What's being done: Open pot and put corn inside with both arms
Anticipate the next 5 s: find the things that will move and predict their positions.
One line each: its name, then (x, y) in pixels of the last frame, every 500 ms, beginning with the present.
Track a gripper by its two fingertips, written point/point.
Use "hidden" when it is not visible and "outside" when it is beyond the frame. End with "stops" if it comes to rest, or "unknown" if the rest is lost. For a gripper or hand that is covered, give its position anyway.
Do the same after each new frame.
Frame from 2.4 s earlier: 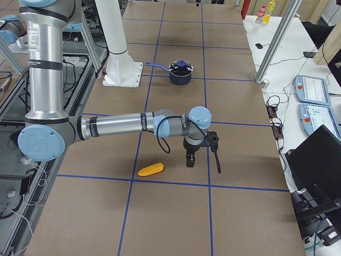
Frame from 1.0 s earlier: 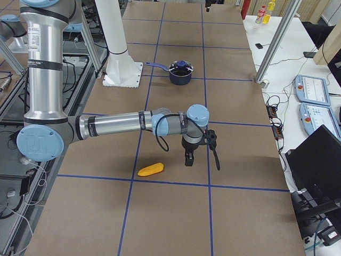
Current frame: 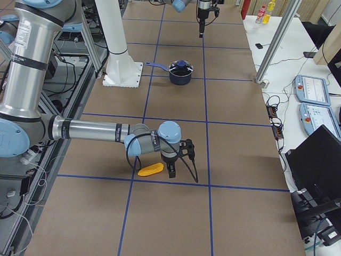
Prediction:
yellow corn cob: (151, 170) (151, 170) (151, 170) (151, 170) (151, 170) (151, 170) (151, 170) (151, 170) (153, 169) (156, 164) (160, 160)
robot's left gripper: (200, 32)/(200, 37) (195, 43)/(194, 49) (190, 48)/(188, 55) (184, 54)/(182, 61) (183, 57)/(181, 63) (183, 57)/(181, 64) (183, 57)/(180, 64) (183, 57)/(181, 64) (183, 57)/(181, 64) stops
robot's right gripper: (169, 157)/(171, 174) (162, 157)/(166, 173) (160, 155)/(165, 169) (158, 155)/(163, 169) (156, 157)/(162, 171) (152, 160)/(158, 173) (149, 165)/(154, 176) (149, 167)/(153, 175) (151, 167)/(154, 173) (155, 162)/(158, 167) (159, 157)/(162, 162)

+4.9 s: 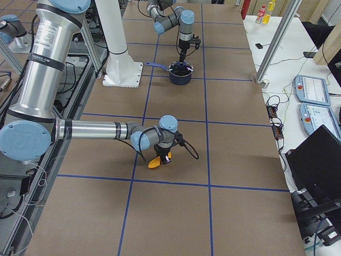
yellow corn cob: (159, 161) (162, 158) (164, 155) (171, 145) (179, 121) (186, 97) (186, 80) (180, 68) (179, 65) (179, 68) (180, 71)
glass lid with blue knob: (181, 67) (181, 67) (181, 66) (180, 64) (185, 59) (190, 53) (195, 46) (200, 38) hidden hidden hidden
robot's left gripper: (183, 59)/(181, 66) (183, 61)/(181, 67) (182, 62)/(181, 67) (182, 59)/(180, 64) (184, 57)/(183, 61) (190, 50)/(189, 54) (197, 41)/(196, 45) (202, 33)/(200, 37) (202, 28)/(200, 32) (202, 26)/(199, 30) (197, 24)/(195, 28)
robot's right gripper: (158, 158)/(161, 163) (160, 156)/(163, 161) (162, 153)/(165, 158) (170, 142)/(173, 147) (181, 125)/(184, 130) (189, 95)/(192, 100) (185, 74)/(187, 78) (178, 64)/(179, 68) (176, 61)/(178, 65) (176, 57)/(180, 66) (183, 53)/(187, 63)

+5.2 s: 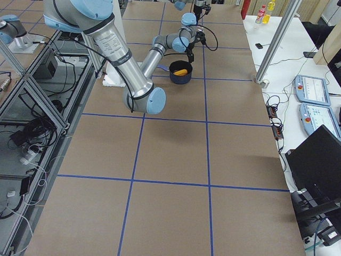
robot's left gripper: (196, 24)/(193, 28) (194, 25)/(191, 29) (192, 27)/(190, 30) (193, 28)/(191, 31) (193, 29)/(191, 32) (194, 28)/(191, 32) (197, 24)/(193, 28) (203, 15)/(200, 18) (203, 8)/(199, 12) (203, 4)/(199, 8) (202, 4)/(199, 8)
robot's right gripper: (186, 53)/(190, 63) (187, 54)/(192, 64) (187, 55)/(192, 65) (187, 55)/(192, 65) (187, 56)/(192, 66) (187, 56)/(192, 66) (191, 59)/(195, 69) (200, 72)/(205, 83) (206, 89)/(209, 101) (202, 119)/(204, 132) (198, 145)/(200, 161)

